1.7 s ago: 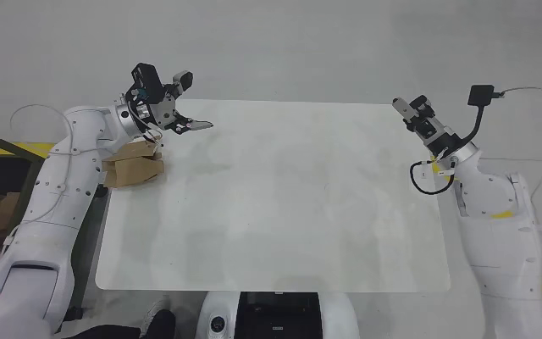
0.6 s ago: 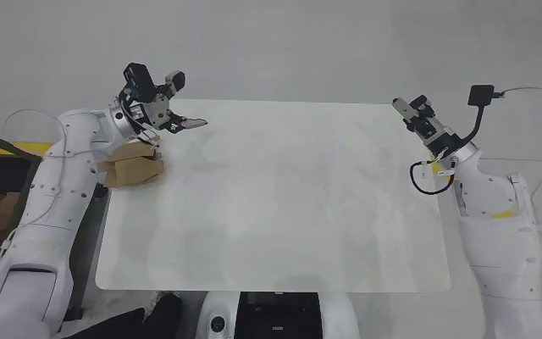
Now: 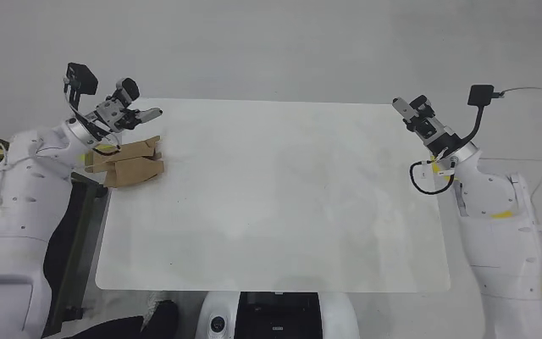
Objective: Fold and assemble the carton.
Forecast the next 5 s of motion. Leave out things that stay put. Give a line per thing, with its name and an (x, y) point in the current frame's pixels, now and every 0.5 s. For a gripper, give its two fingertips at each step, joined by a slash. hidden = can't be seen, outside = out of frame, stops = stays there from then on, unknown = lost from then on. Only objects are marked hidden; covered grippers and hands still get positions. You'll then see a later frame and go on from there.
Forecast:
robot's left gripper: (134, 82)/(161, 113) (120, 87)/(144, 110) (120, 87)/(144, 110) (107, 103)/(123, 112) (98, 124)/(110, 119) (92, 135)/(106, 126) (92, 135)/(106, 126) (63, 162)/(72, 138) (79, 178)/(89, 147) (91, 177)/(99, 147) (98, 159)/(98, 158)

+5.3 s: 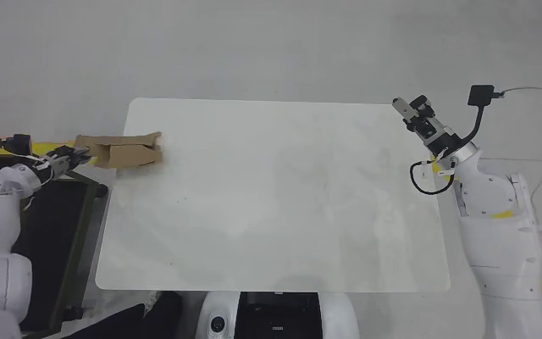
brown cardboard carton: (120, 149) (131, 128) (169, 111) (212, 109) (238, 117) (243, 119) (243, 119) (246, 122) (253, 127) (261, 132) (261, 132)
robot's left gripper: (88, 147)/(88, 147) (84, 114)/(84, 114) (131, 89)/(131, 89) (179, 80)/(179, 80) (210, 88)/(210, 87) (210, 88)/(210, 88) (210, 88)/(210, 88) (213, 90)/(213, 90) (224, 97)/(224, 97) (234, 100)/(234, 100) (231, 98)/(231, 98)
robot's right gripper: (395, 102)/(408, 99) (395, 102)/(408, 99) (395, 102)/(408, 99) (395, 102)/(408, 99) (395, 102)/(408, 99) (395, 102)/(408, 99) (395, 102)/(408, 99) (351, 118)/(366, 112) (313, 139)/(314, 138) (297, 146)/(291, 149) (280, 150)/(277, 151)

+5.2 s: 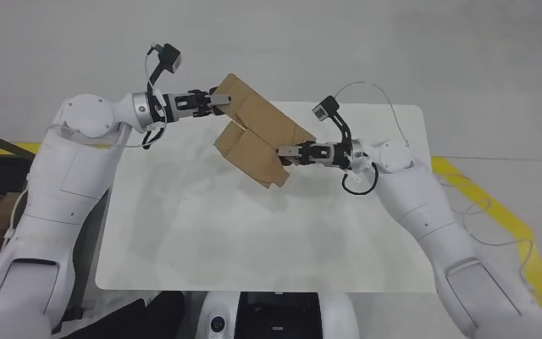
brown cardboard carton: (261, 132) (264, 130) (279, 92) (280, 87) (278, 86) (275, 85) (271, 102) (277, 146) (281, 151) (289, 137) (309, 98)
robot's left gripper: (231, 99)/(231, 99) (229, 98)/(231, 94) (221, 98)/(225, 83) (257, 106)/(271, 95) (265, 103)/(276, 93) (273, 95)/(273, 95) (266, 113)/(266, 113) (271, 155)/(271, 155) (274, 158)/(274, 158) (270, 145)/(274, 140) (260, 106)/(255, 75)
robot's right gripper: (277, 151)/(276, 151) (281, 148)/(281, 148) (292, 113)/(292, 113) (290, 108)/(290, 108) (287, 108)/(286, 108) (286, 108)/(286, 109) (317, 112)/(304, 124) (304, 145)/(298, 144) (297, 146)/(294, 146) (302, 135)/(302, 135) (319, 98)/(319, 99)

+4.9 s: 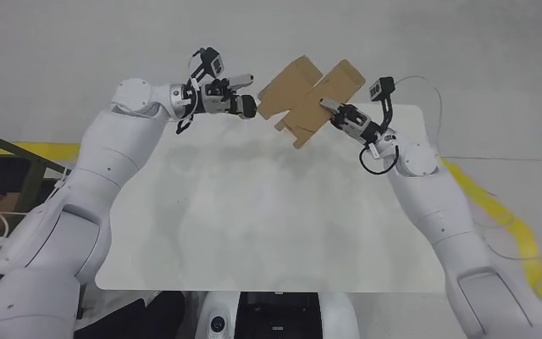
brown cardboard carton: (310, 98) (308, 98) (306, 98) (306, 97) (304, 96) (294, 99) (291, 122) (294, 139) stops
robot's left gripper: (256, 108)/(251, 77) (266, 103)/(264, 74) (271, 105)/(273, 79) (277, 99)/(279, 85) (280, 92)/(280, 92) (263, 89)/(263, 89) (268, 117)/(268, 116) (274, 128)/(274, 127) (275, 130)/(275, 129) (275, 130)/(275, 130) (269, 131)/(273, 119)
robot's right gripper: (321, 99)/(321, 100) (318, 99)/(318, 99) (315, 100)/(315, 100) (316, 99)/(315, 100) (315, 100)/(314, 100) (333, 105)/(321, 116) (335, 129)/(327, 138) (328, 142)/(320, 147) (323, 146)/(318, 148) (313, 150)/(313, 150) (317, 148)/(317, 148)

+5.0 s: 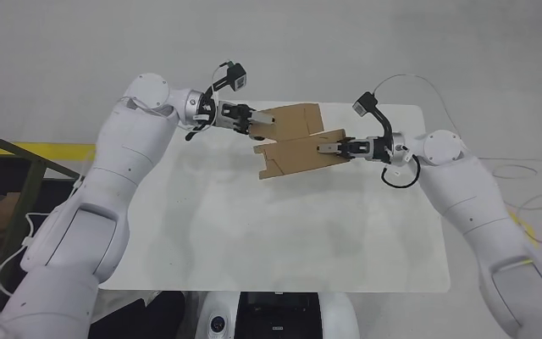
brown cardboard carton: (297, 141) (298, 142) (299, 144) (298, 144) (296, 142) (295, 141) (296, 140) (297, 138) (289, 139) (280, 139) (285, 146)
robot's left gripper: (269, 131)/(273, 119) (261, 130)/(263, 113) (261, 129)/(263, 114) (263, 128)/(268, 110) (264, 130)/(274, 115) (268, 129)/(276, 118) (269, 129)/(276, 122) (271, 129)/(275, 125) (274, 127)/(274, 127) (276, 130)/(276, 129) (279, 137)/(279, 137)
robot's right gripper: (317, 148)/(317, 148) (320, 149)/(320, 149) (317, 150)/(317, 150) (313, 150)/(313, 150) (313, 148)/(313, 148) (314, 147)/(314, 147) (314, 146)/(314, 146) (316, 145)/(316, 145) (315, 145)/(315, 145) (342, 127)/(338, 127) (324, 143)/(310, 142)

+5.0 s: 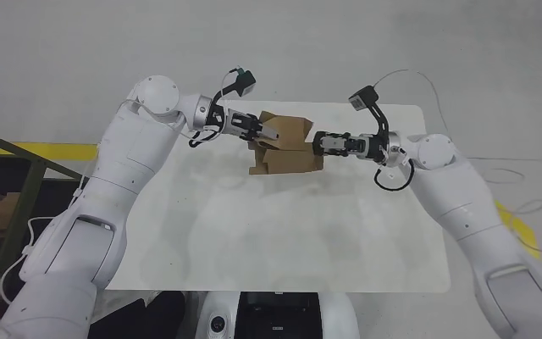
brown cardboard carton: (285, 146) (288, 151) (292, 150) (300, 151) (301, 151) (301, 152) (302, 152) (303, 152) (302, 153) (302, 152) (304, 149)
robot's left gripper: (279, 137)/(279, 137) (282, 143)/(282, 143) (283, 142)/(283, 142) (282, 143)/(282, 143) (283, 144)/(283, 144) (284, 145)/(284, 145) (275, 143)/(284, 137) (278, 142)/(286, 136) (288, 141)/(302, 139) (288, 140)/(303, 141) (273, 137)/(283, 131)
robot's right gripper: (324, 143)/(310, 142) (318, 138)/(304, 142) (311, 136)/(299, 143) (309, 132)/(301, 137) (302, 136)/(298, 139) (299, 139)/(298, 139) (300, 138)/(300, 138) (296, 140)/(296, 140) (292, 141)/(292, 142) (293, 141)/(293, 141) (299, 137)/(299, 137)

